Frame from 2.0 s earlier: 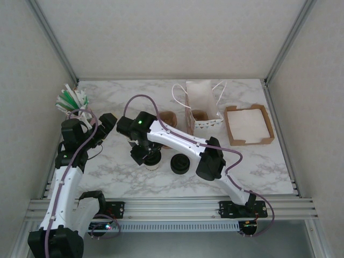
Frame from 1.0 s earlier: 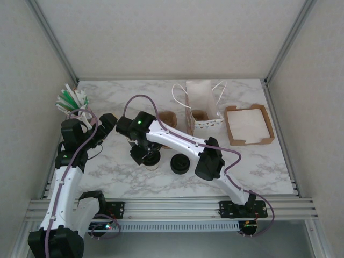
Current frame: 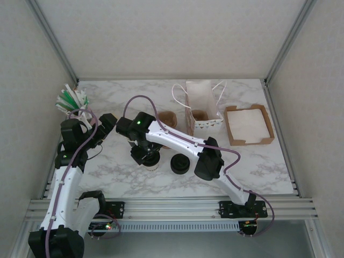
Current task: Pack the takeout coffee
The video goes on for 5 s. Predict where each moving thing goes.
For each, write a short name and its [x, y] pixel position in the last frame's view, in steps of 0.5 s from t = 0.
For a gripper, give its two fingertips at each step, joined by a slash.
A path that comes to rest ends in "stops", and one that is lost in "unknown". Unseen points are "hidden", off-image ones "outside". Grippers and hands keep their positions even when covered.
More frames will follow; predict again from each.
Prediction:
white coffee cup with black lid: [151, 160] [151, 160] [151, 156] [156, 143] [175, 128] [200, 112] [206, 103] [207, 101] [207, 106] [208, 112] [210, 119]
robot's left gripper: [107, 129]/[115, 117] [107, 129]/[115, 117] [106, 126]/[115, 115] [116, 113]/[125, 103] [132, 93]/[143, 84] [152, 78]/[163, 69] [169, 72]/[177, 68] [181, 81]/[188, 79] [184, 83]/[191, 82] [190, 91]/[196, 91] [190, 100]/[196, 99]
robot's right gripper: [143, 160]/[156, 150] [144, 159]/[155, 150] [145, 156]/[156, 147] [151, 144]/[164, 135] [175, 126]/[191, 119] [203, 112]/[220, 108] [204, 100]/[221, 97] [202, 97]/[218, 95] [198, 105]/[214, 102] [200, 111]/[215, 108] [203, 117]/[218, 114]

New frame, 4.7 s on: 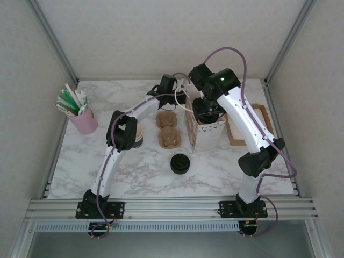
white coffee cup with black lid: [208, 114] [211, 123] [214, 125] [217, 127] [217, 132] [217, 135] [216, 136] stops
white paper bag with handles: [205, 119] [207, 123] [209, 126] [211, 129] [212, 132] [213, 134] stops
robot's left gripper: [189, 100]/[195, 99] [192, 99]/[198, 99] [196, 103]/[201, 103] [196, 102]/[201, 102] [201, 107]/[206, 106] [200, 104]/[205, 103] [189, 96]/[196, 95] [171, 97]/[179, 95] [167, 98]/[175, 96] [178, 107]/[185, 106] [179, 108]/[186, 107]
robot's right gripper: [201, 114]/[217, 111] [204, 121]/[219, 118] [208, 123]/[223, 121] [212, 125]/[227, 123] [210, 131]/[225, 129] [210, 136]/[225, 134] [209, 138]/[224, 135] [210, 139]/[225, 136] [211, 140]/[226, 137] stops

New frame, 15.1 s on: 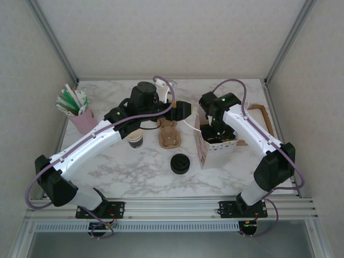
robot's left gripper: [178, 104]/[192, 107] [178, 104]/[192, 107] [178, 104]/[192, 107] [178, 103]/[192, 106] [177, 103]/[191, 105] [177, 102]/[191, 105] [171, 99]/[186, 102] [167, 101]/[183, 104] [166, 103]/[182, 105] [162, 103]/[179, 106] [152, 106]/[168, 108]
robot's right gripper: [207, 143]/[225, 140] [208, 140]/[226, 137] [209, 139]/[227, 136] [210, 136]/[229, 133] [213, 128]/[230, 126] [217, 130]/[234, 128] [225, 139]/[242, 139] [227, 143]/[243, 143] [228, 145]/[244, 144] [229, 146]/[246, 146] [232, 150]/[250, 150]

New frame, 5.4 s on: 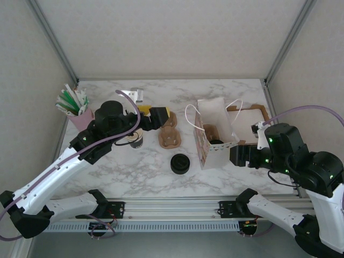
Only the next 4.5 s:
robot's left gripper: [152, 107]/[168, 108] [153, 108]/[169, 109] [152, 106]/[169, 106] [150, 102]/[168, 102] [118, 97]/[136, 90] [84, 102]/[100, 90] [72, 106]/[85, 96] [76, 111]/[84, 106] [77, 112]/[84, 108] [77, 110]/[81, 108]
robot's right gripper: [231, 151]/[249, 150] [229, 149]/[247, 149] [230, 148]/[249, 147] [225, 140]/[247, 140] [205, 124]/[226, 121] [171, 120]/[189, 112] [138, 120]/[157, 112] [137, 123]/[156, 114] [140, 122]/[159, 114] [140, 122]/[159, 114]

